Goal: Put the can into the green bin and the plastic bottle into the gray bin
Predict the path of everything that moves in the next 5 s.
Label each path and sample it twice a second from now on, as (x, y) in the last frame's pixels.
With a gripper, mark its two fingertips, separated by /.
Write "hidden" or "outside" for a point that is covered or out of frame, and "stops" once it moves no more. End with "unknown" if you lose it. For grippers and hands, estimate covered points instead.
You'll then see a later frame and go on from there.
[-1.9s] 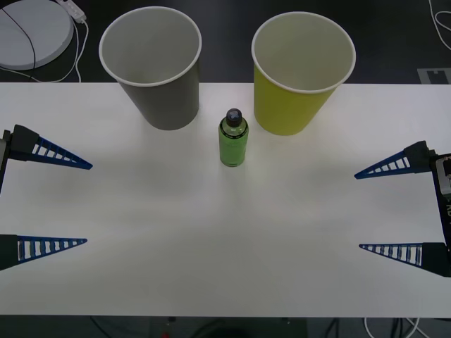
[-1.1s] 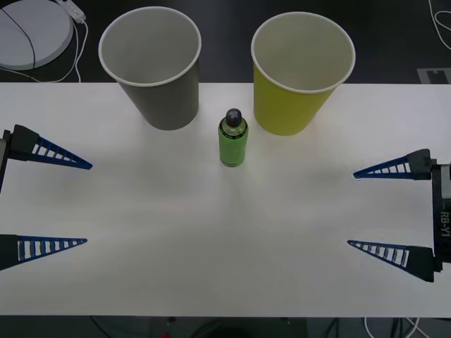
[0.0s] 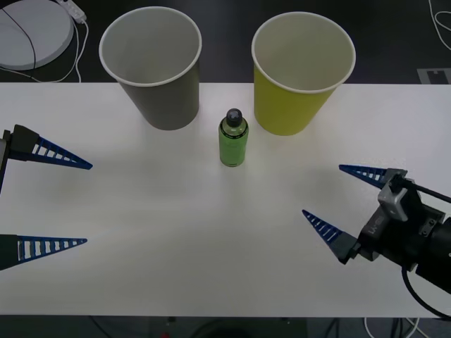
robot's right gripper: (305, 212)/(339, 170) (283, 208)/(321, 174) (270, 199)/(307, 169) (261, 189)/(298, 161) (249, 182)/(286, 155) (241, 170)/(278, 145) (231, 157)/(268, 134) (223, 153)/(259, 130) (214, 147)/(250, 124) (212, 142)/(248, 119) (209, 142)/(245, 119)

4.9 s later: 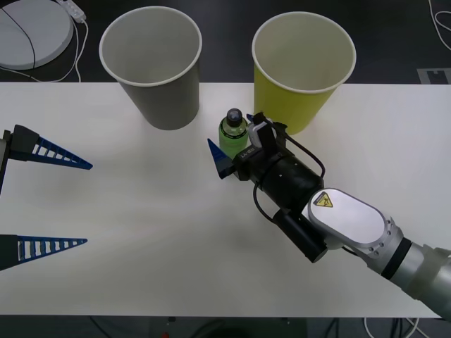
green plastic bottle with black cap: (233, 139) (235, 138) (236, 139) (238, 140) (239, 144) (239, 146) (242, 148) (250, 148) (260, 143) (269, 137) (273, 133)
robot's right gripper: (209, 142)/(245, 119) (216, 137)/(237, 124) (223, 133)/(230, 128) (225, 133)/(233, 128) (225, 138)/(233, 132) (223, 144)/(230, 138) (229, 142)/(236, 136) (236, 145)/(242, 138) (246, 143)/(251, 135) (251, 132)/(257, 124) (256, 129)/(262, 122)

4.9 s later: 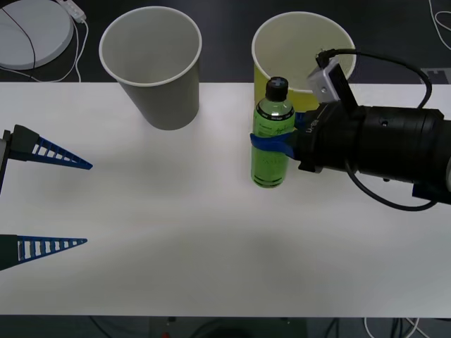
green plastic bottle with black cap: (273, 134) (274, 120) (276, 105) (273, 89) (263, 68) (243, 45) (217, 29) (193, 25) (178, 24) (165, 23) (157, 18)
robot's right gripper: (255, 131)/(261, 124) (256, 119)/(262, 112) (259, 107)/(266, 99) (254, 86)/(261, 78) (242, 66)/(249, 58) (220, 32)/(229, 24) (192, 18)/(201, 10) (166, 14)/(175, 6) (151, 18)/(160, 11) (148, 18)/(158, 11) (126, 4)/outside

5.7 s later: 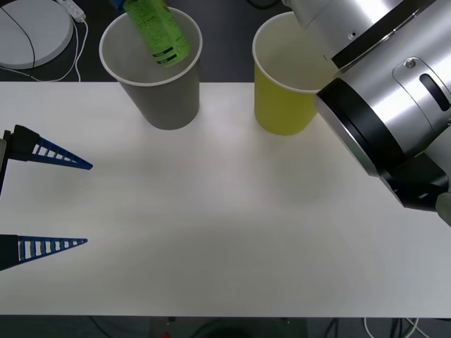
green plastic bottle with black cap: (147, 13) (149, 35) (152, 58) (161, 61) (159, 65) (155, 70) (151, 75) stops
robot's right gripper: (125, 0)/outside (118, 1)/outside (100, 8)/outside (101, 9)/outside (108, 18)/outside (121, 36)/outside (144, 69)/(175, 22) (176, 110)/(198, 58) (213, 156)/(228, 100) (241, 184)/(249, 125) (270, 209)/(271, 149)

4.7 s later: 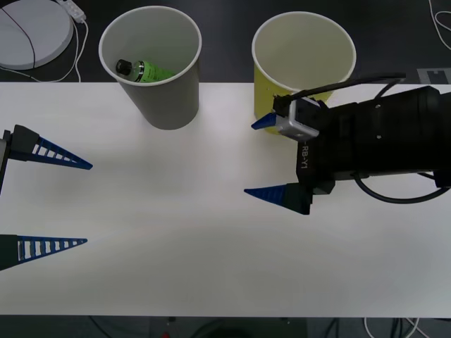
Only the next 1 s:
robot's right gripper: (252, 193)/(256, 133) (279, 215)/(279, 154) (305, 227)/(300, 164)

